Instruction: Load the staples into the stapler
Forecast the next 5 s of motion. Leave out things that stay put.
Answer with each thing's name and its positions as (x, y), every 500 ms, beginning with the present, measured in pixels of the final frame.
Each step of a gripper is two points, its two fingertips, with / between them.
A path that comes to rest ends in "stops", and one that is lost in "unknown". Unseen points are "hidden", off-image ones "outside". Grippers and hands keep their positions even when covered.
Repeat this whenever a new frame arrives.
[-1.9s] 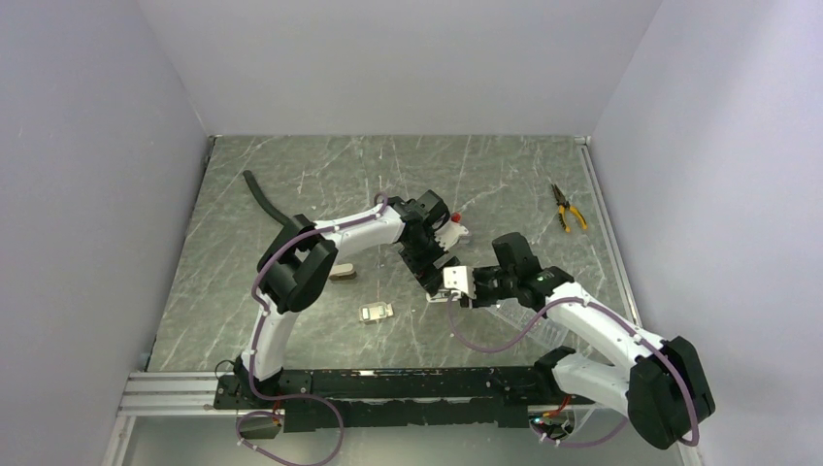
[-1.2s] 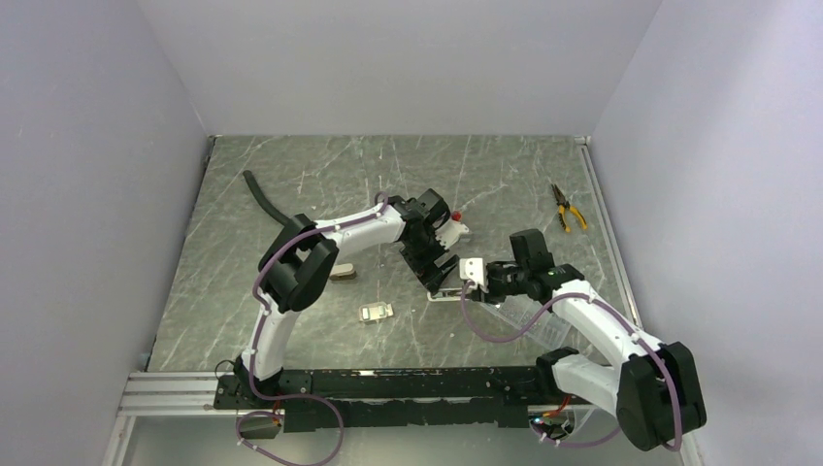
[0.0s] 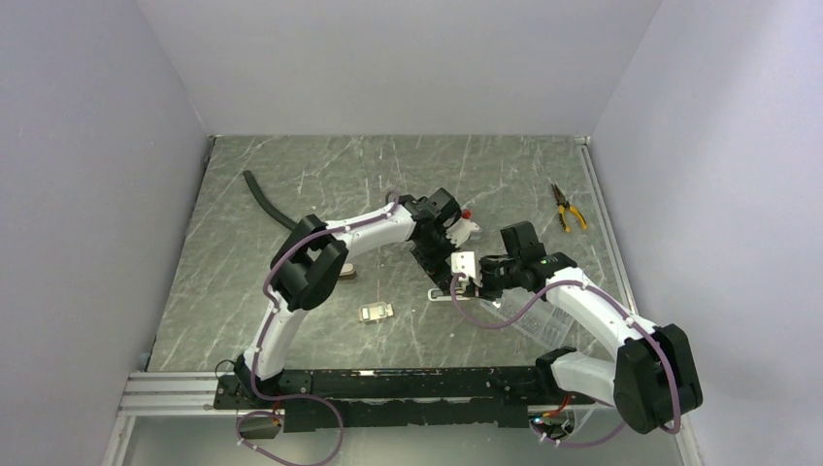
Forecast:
robot's left gripper: (430, 272)/(447, 294) (430, 272)/(447, 294) (431, 272)/(447, 291) (423, 269)/(439, 285) (408, 261)/(426, 275) (402, 266)/(421, 276) (418, 274)/(435, 278) (422, 281)/(439, 281) (422, 286)/(440, 284) (418, 287)/(438, 287) (414, 292)/(434, 293)
robot's right gripper: (464, 293)/(464, 281) (465, 293)/(464, 281) (463, 293)/(462, 281) (452, 295)/(451, 283) (446, 295)/(445, 284) stops

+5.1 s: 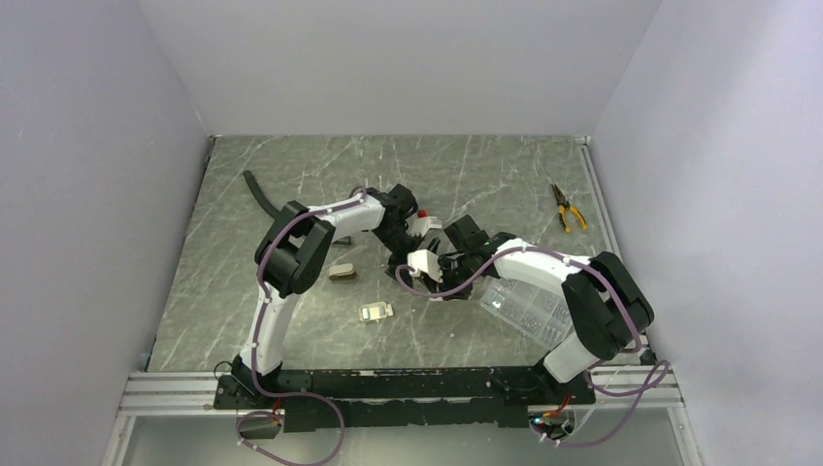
beige and white stapler: (449, 293) (449, 293) (449, 271) (450, 267) stops
robot's left gripper: (413, 292)/(434, 294) (408, 268)/(428, 277) (377, 223)/(399, 231) (371, 220)/(394, 227) (364, 219)/(387, 226) (354, 215)/(377, 220) (319, 197)/(346, 204) (277, 168)/(312, 179) (270, 173)/(304, 183) stops
robot's right gripper: (446, 299)/(445, 289) (445, 295)/(445, 285) (442, 271)/(446, 262) (444, 266)/(450, 258) (447, 273)/(468, 249) (450, 254)/(472, 230) (468, 213)/(501, 196) (484, 198)/(522, 186) (500, 192)/(540, 181) stops

